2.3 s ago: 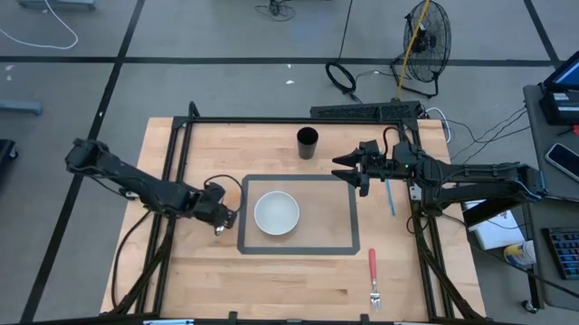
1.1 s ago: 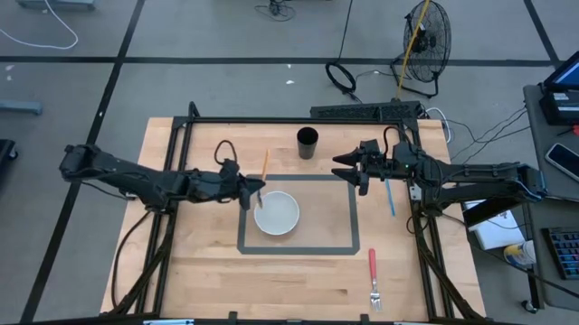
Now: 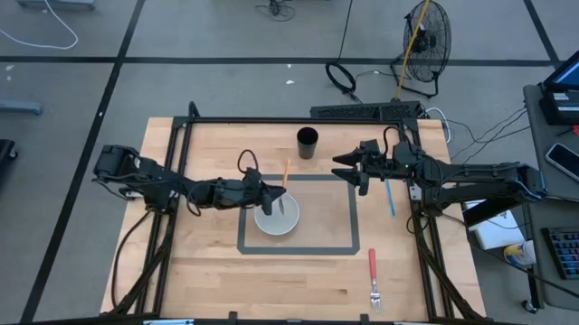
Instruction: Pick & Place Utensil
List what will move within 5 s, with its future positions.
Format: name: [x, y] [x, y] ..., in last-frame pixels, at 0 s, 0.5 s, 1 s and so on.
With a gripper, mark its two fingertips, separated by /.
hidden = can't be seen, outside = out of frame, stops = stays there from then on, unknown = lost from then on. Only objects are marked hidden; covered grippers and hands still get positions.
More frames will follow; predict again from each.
orange-handled spoon: [284, 187] [278, 189] [273, 190] [273, 192] [273, 192] [275, 195] [278, 198] stops
robot's left gripper: [286, 189]/[286, 190] [279, 192]/[280, 192] [275, 192]/[276, 193] [275, 195]/[276, 196] [274, 195]/[275, 195] [280, 199]/[281, 200] [280, 198]/[281, 199] [278, 196]/[282, 198] [282, 197]/[283, 198] [279, 192]/[282, 194] [272, 179]/[275, 181]

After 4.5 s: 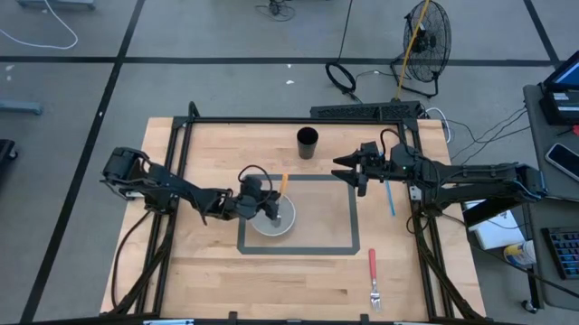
robot's left gripper: [279, 192]/[282, 194] [272, 179]/[275, 181] [264, 174]/[265, 178] [247, 170]/[249, 174] [245, 177]/[246, 182] [242, 189]/[241, 194] [245, 182]/[245, 186] [248, 169]/[248, 172] [242, 194]/[242, 198] stops
robot's right gripper: [331, 171]/[333, 161] [331, 171]/[333, 161] [335, 187]/[331, 177] [336, 212]/[333, 204] [316, 229]/[317, 221] [322, 224]/[328, 217] [361, 228]/[368, 221] [370, 243]/[375, 236] [339, 250]/[344, 246] [325, 248]/[327, 246] [318, 250]/[318, 247]

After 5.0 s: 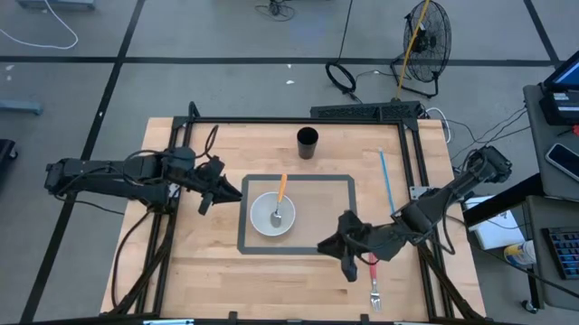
robot's right gripper: [318, 250]/[318, 247] [305, 270]/[305, 267] [309, 286]/[310, 283] [348, 273]/[351, 272] [369, 279]/[374, 278] [368, 277]/[380, 274] [366, 276]/[377, 274] [373, 274]/[381, 272] [377, 273]/[380, 273] [376, 272]/[379, 271] [379, 264]/[382, 263]

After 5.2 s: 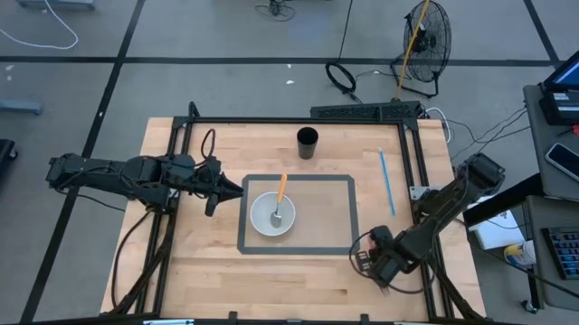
red-handled fork: [378, 265] [373, 262] [348, 240] [324, 218] [306, 209] [293, 207] [285, 207] stops
robot's left gripper: [244, 190]/[244, 194] [244, 190]/[244, 194] [247, 188]/[246, 191] [269, 204]/[268, 208] [277, 194]/[276, 199] [277, 194]/[276, 199] [278, 192]/[276, 200] [282, 191]/[279, 202] [285, 189]/[283, 199] stops
robot's right gripper: [376, 259]/[379, 259] [370, 254]/[373, 253] [351, 236]/[353, 234] [317, 212]/[318, 209] [306, 202]/[308, 199] [286, 206]/[286, 203] [282, 205]/[283, 202] [282, 199]/[283, 196] stops

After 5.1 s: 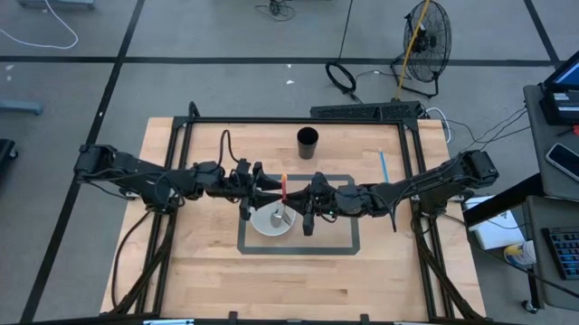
red-handled fork: [285, 202] [286, 200] [287, 200] [287, 200] [285, 198] [283, 195] [280, 193] [275, 194] [270, 196] stops
robot's left gripper: [285, 186]/[283, 196] [289, 187]/[288, 197] [290, 190]/[290, 193] [290, 189]/[290, 192] [290, 189]/[290, 193] [290, 189]/[289, 192] [284, 180]/[284, 183] [276, 188]/[276, 192] [279, 188]/[280, 191] [274, 184]/[276, 186] [276, 188]/[279, 190]
robot's right gripper: [282, 199]/[283, 196] [283, 197]/[284, 195] [283, 197]/[284, 195] [284, 198]/[285, 195] [284, 199]/[285, 195] [283, 207]/[288, 195] [289, 224]/[295, 209] [298, 239]/[304, 225] [312, 239]/[317, 223] [330, 234]/[335, 216] [330, 235]/[335, 217]

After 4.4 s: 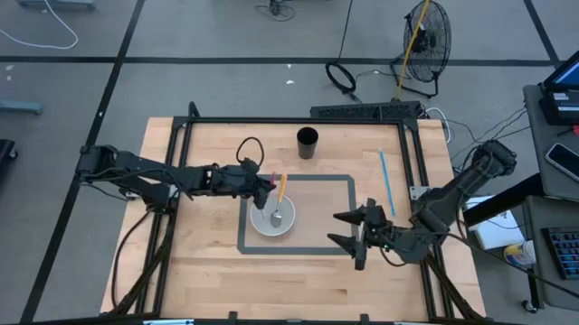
robot's left gripper: [275, 184]/[277, 186] [275, 188]/[277, 190] [276, 187]/[279, 190] [282, 186]/[284, 189] [260, 179]/[259, 185] [243, 192]/[241, 198] [243, 191]/[242, 197] [243, 188]/[242, 194] stops
robot's right gripper: [328, 234]/[333, 216] [330, 234]/[335, 216] [330, 235]/[335, 217] [330, 235]/[335, 217] [320, 216]/[327, 199] [316, 154]/[325, 144] [315, 133]/[323, 126] [308, 131]/[316, 125] [309, 135]/[317, 129] stops

